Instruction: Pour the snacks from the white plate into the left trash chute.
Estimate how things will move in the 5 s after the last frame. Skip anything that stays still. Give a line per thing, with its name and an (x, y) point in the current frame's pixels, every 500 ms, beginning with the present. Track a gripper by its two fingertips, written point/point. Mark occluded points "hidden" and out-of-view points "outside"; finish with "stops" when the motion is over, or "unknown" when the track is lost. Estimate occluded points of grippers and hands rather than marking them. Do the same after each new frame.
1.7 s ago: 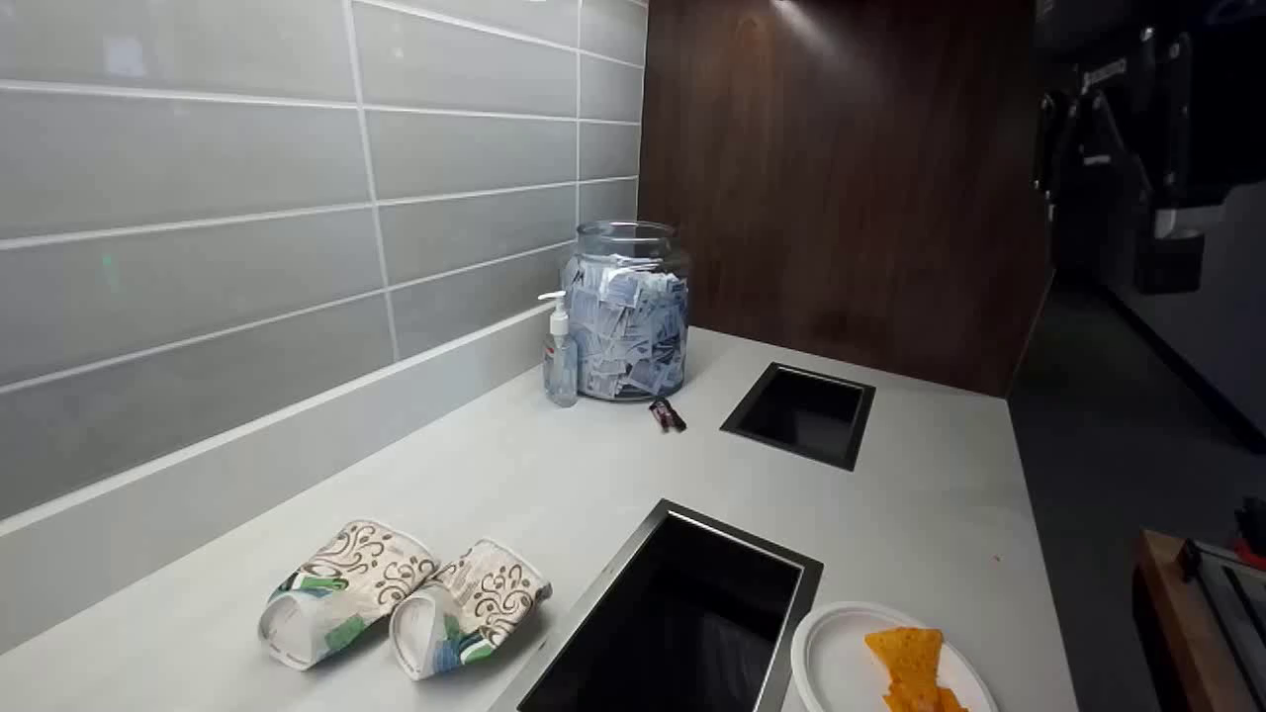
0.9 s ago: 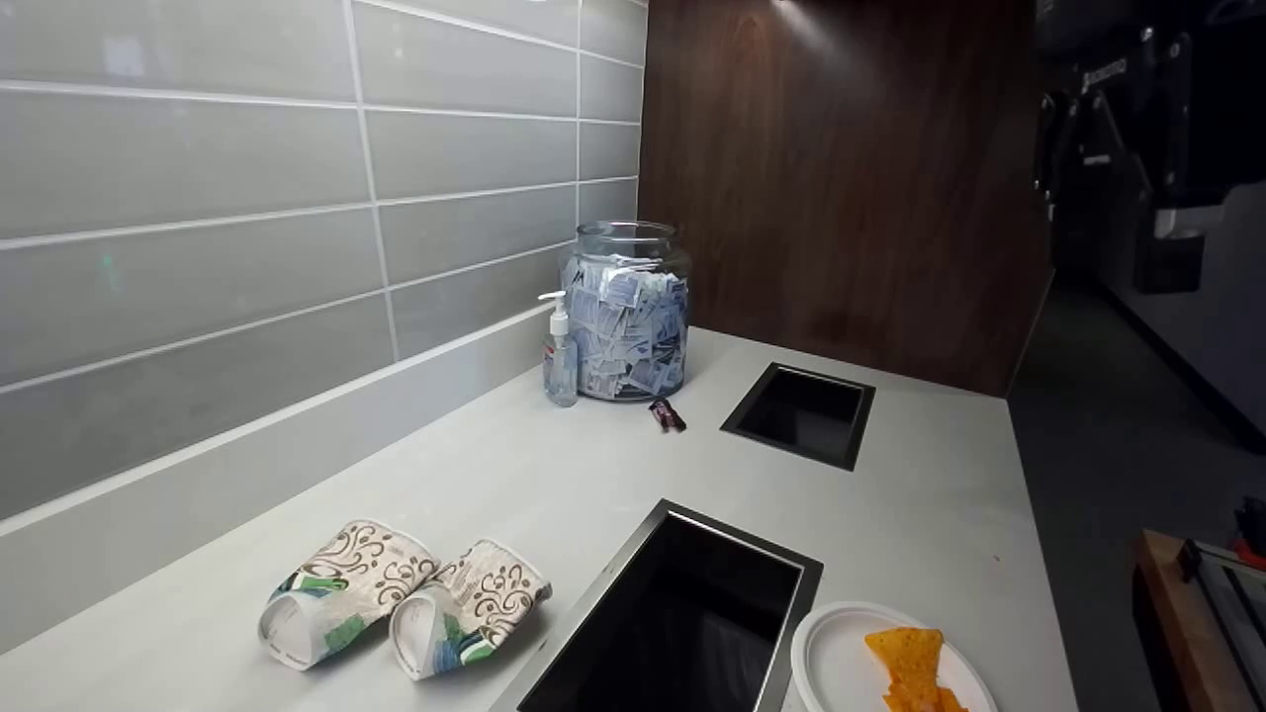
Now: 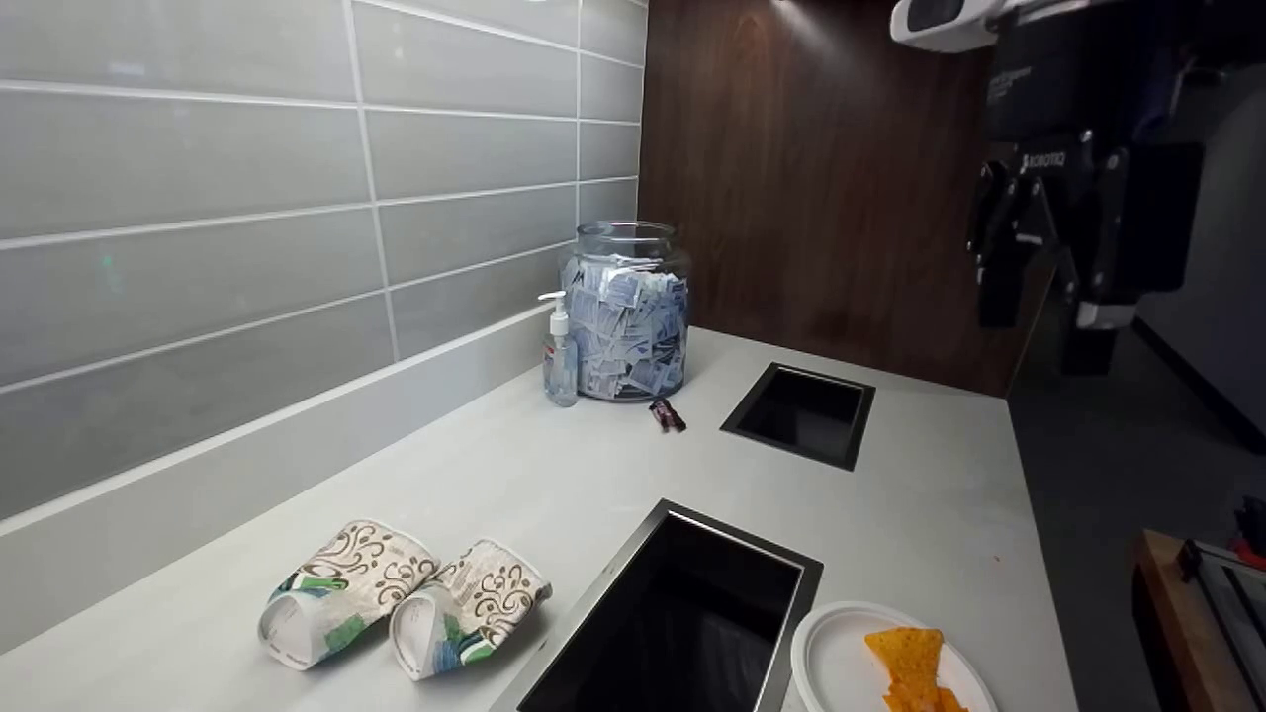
gripper: (993, 326)/(1070, 370) (968, 401)/(1065, 463) (965, 501)/(1100, 574) (962, 579)/(1114, 651) (958, 577)/(1111, 649) (890, 591)/(1034, 663) (869, 613)/(1009, 674) (842, 633)/(974, 695) (827, 619)/(948, 681) (811, 608)/(920, 664) (797, 610)/(899, 664)

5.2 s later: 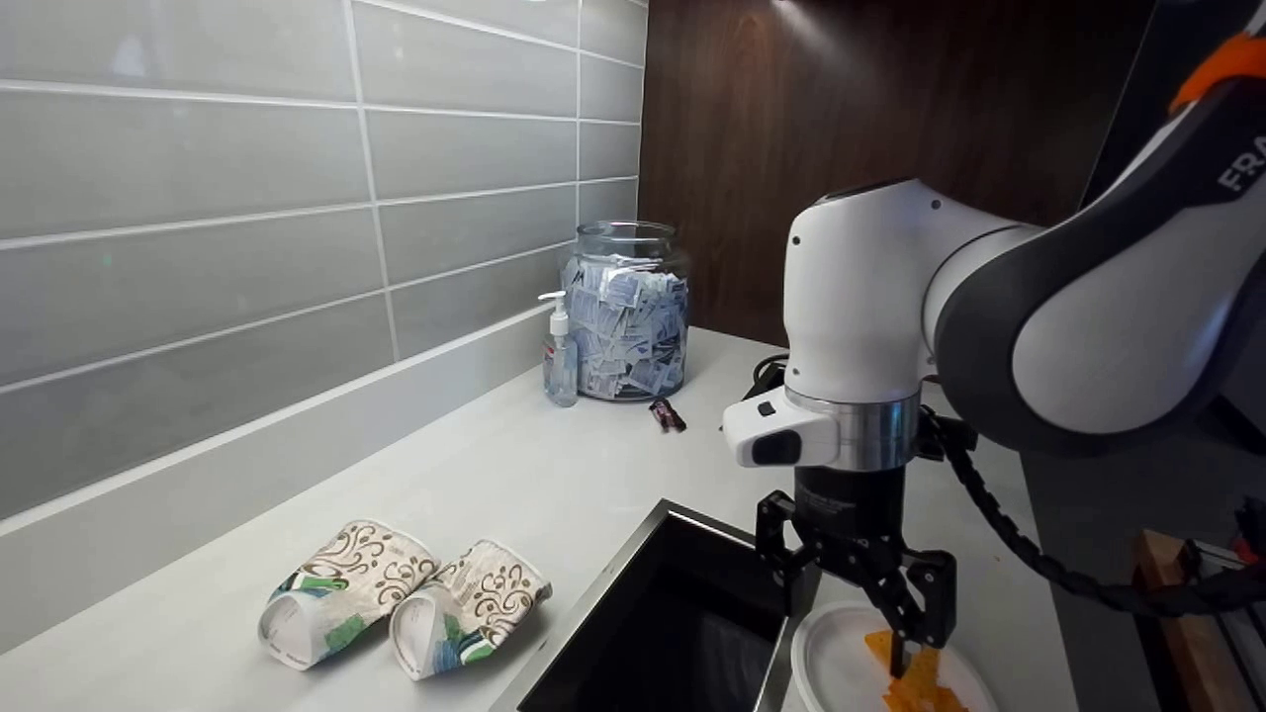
white paper plate: (894, 688) (894, 688) (894, 688) (909, 694) (915, 698) (921, 702) (924, 704) (915, 706) (903, 702) (891, 698) (880, 694)
orange tortilla chips: (916, 678) (916, 678) (916, 678) (927, 684) (933, 688) (937, 692) (940, 694) (940, 702) (930, 701) (919, 701) (910, 700)
gripper: (796, 614)/(894, 666) (791, 624)/(889, 676) (788, 625)/(885, 676) (803, 636)/(865, 670) (809, 639)/(855, 664) (818, 644)/(846, 659) (820, 646)/(843, 659) (826, 649)/(829, 650) (824, 640)/(827, 641) (827, 621)/(829, 623) (814, 616)/(816, 617)

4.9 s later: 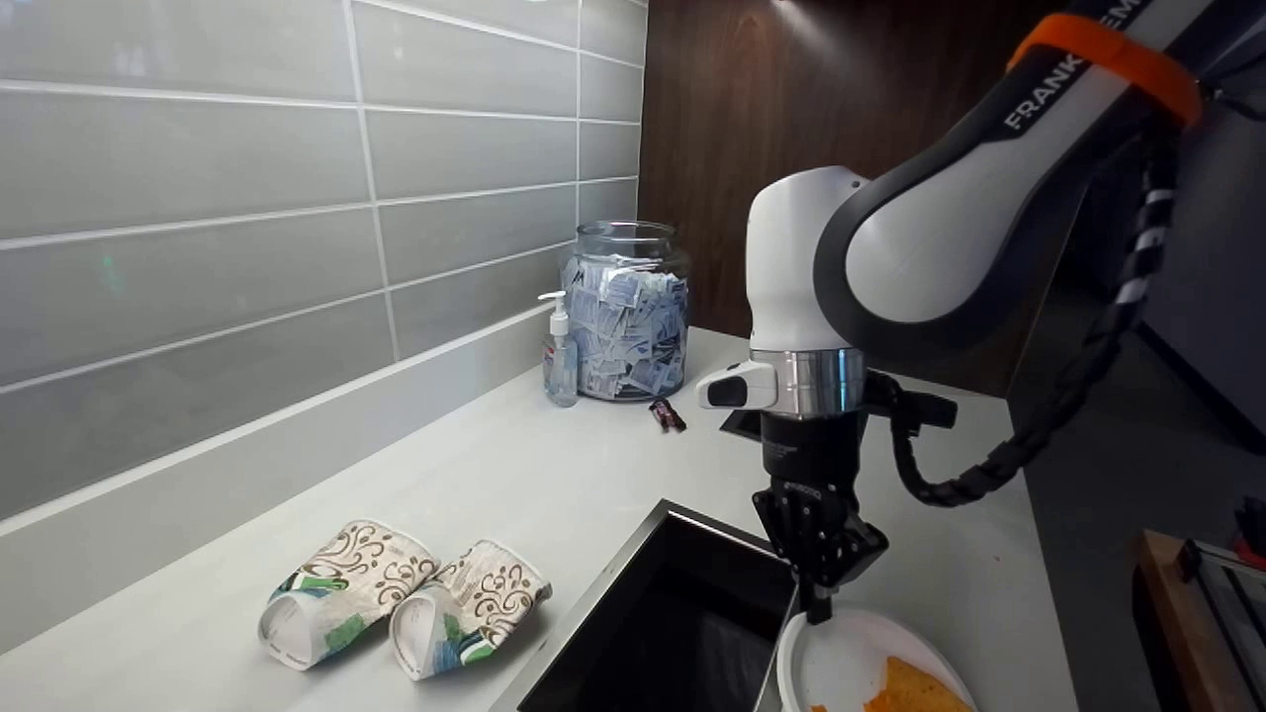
gripper: (815, 616)/(817, 618) (814, 615)/(815, 616) (818, 601)/(820, 602) (824, 598)/(829, 602) (817, 585)/(859, 616) (808, 569)/(861, 628) (842, 619)/outside (854, 633)/outside (863, 642)/outside (861, 654)/outside (843, 661)/outside

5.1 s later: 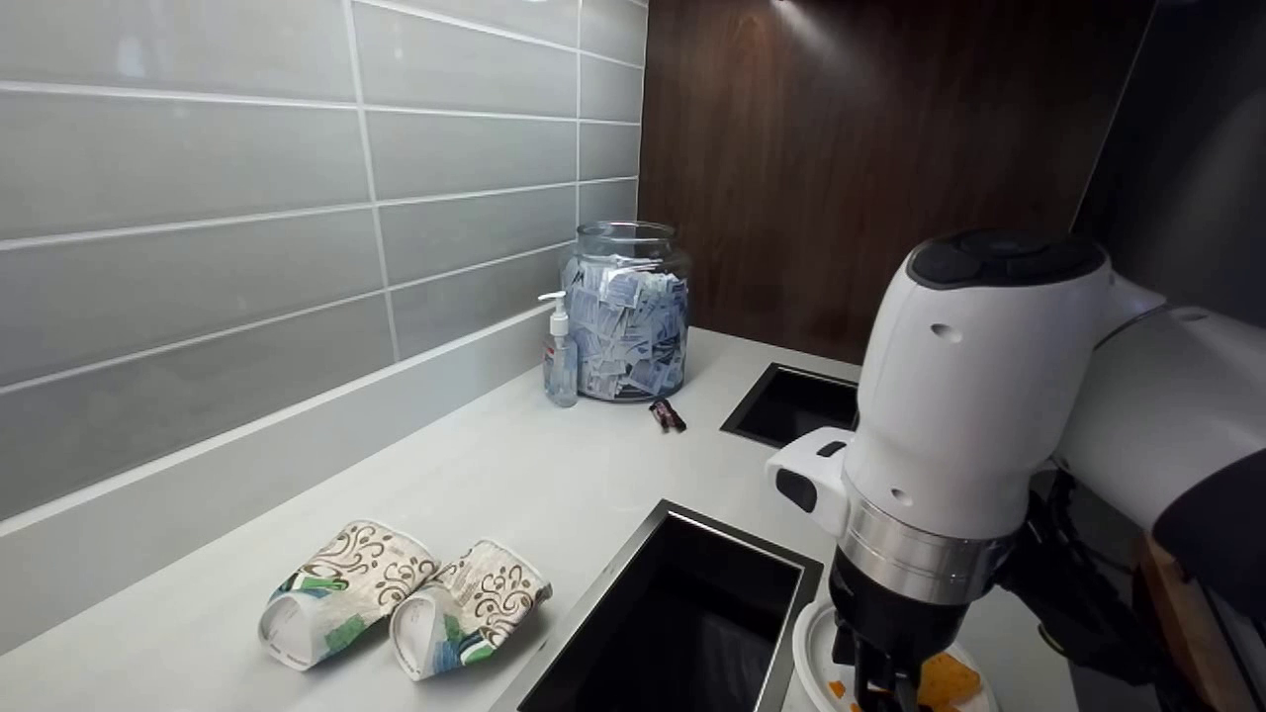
white paper plate: (896, 680) (890, 669) (872, 657) (856, 645) (847, 641) (844, 642) (832, 639) (812, 631) (802, 625) stops
orange tortilla chips: (922, 684) (912, 673) (887, 659) (864, 644) (853, 637) (850, 637) (838, 633) (818, 625) (807, 620) stops
gripper: (843, 663)/outside (838, 676)/outside (834, 681)/outside (832, 700)/outside (830, 704)/(830, 708) (829, 704)/(830, 707) (817, 700)/(818, 703) (795, 688)/(795, 692) (792, 676)/(792, 679) stops

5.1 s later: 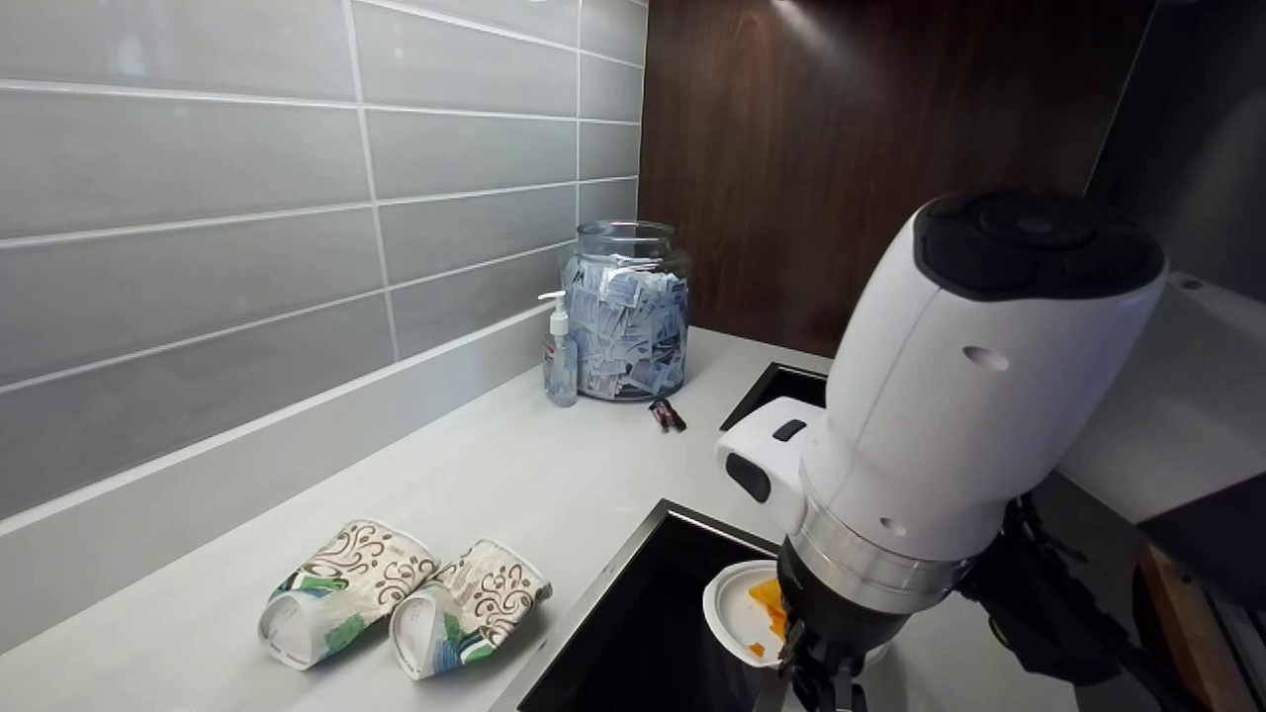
white paper plate: (795, 619) (807, 618) (830, 618) (843, 606) (850, 591) (828, 583) (805, 576) (787, 574) (777, 575) (762, 580) (746, 587)
orange tortilla chips: (799, 615) (811, 614) (832, 613) (844, 602) (851, 585) (829, 576) (807, 566) (787, 562) (777, 562) (762, 567) (746, 574)
gripper: (788, 668)/(788, 672) (793, 666)/(793, 669) (814, 667)/(814, 670) (822, 645)/(821, 648) (839, 633)/(839, 637) (828, 634)/(828, 637) (797, 618)/(797, 621) (780, 614)/(781, 618) (778, 622)/(779, 625) (773, 622)/(773, 626) (751, 632)/(752, 636)

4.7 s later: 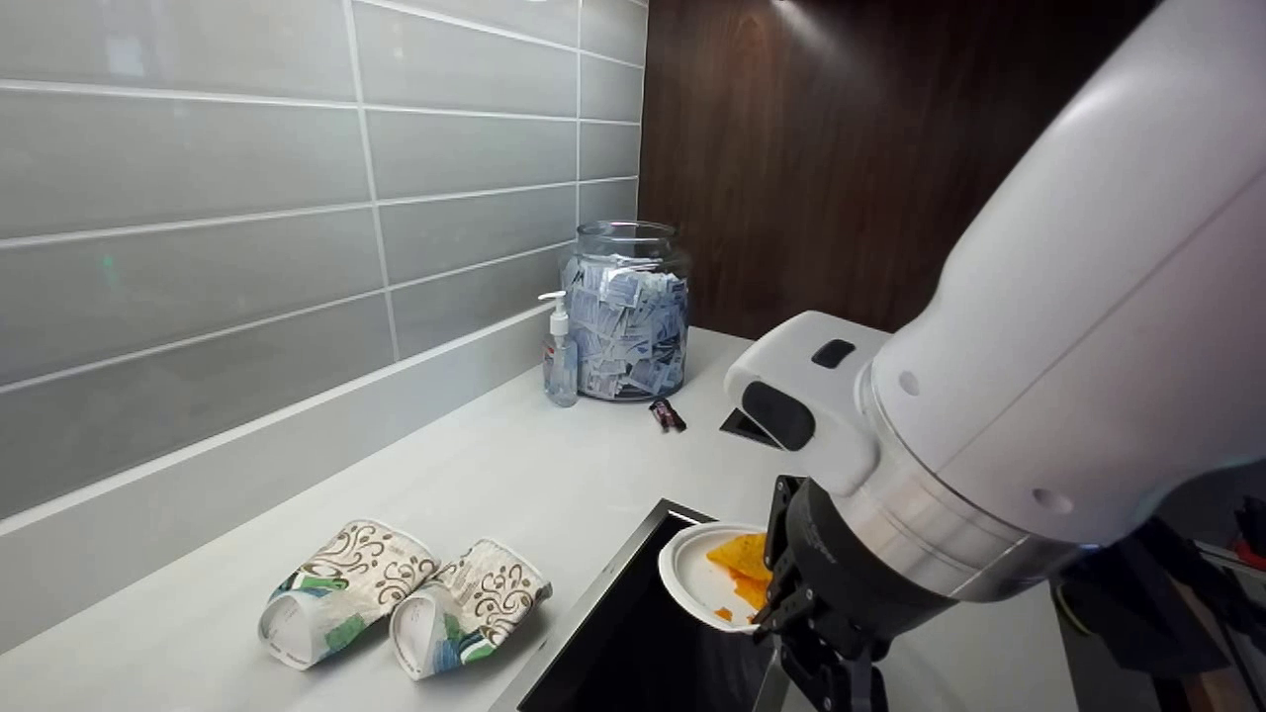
white paper plate: (754, 583) (740, 591) (726, 598) (729, 605) (735, 611) (735, 612) (726, 619) (732, 604) (732, 589) (726, 570) (723, 555)
orange tortilla chips: (754, 570) (739, 577) (724, 584) (726, 589) (731, 593) (727, 594) (716, 603) (712, 591) hidden hidden hidden
gripper: (763, 630)/(763, 633) (746, 633)/(747, 638) (737, 639)/(738, 643) (738, 640)/(738, 644) (755, 643)/(756, 647) (758, 640)/(759, 644) (755, 646)/(756, 650) (749, 625)/(750, 629) (743, 599)/(744, 603) (737, 572)/(738, 575) (738, 555)/(739, 557)

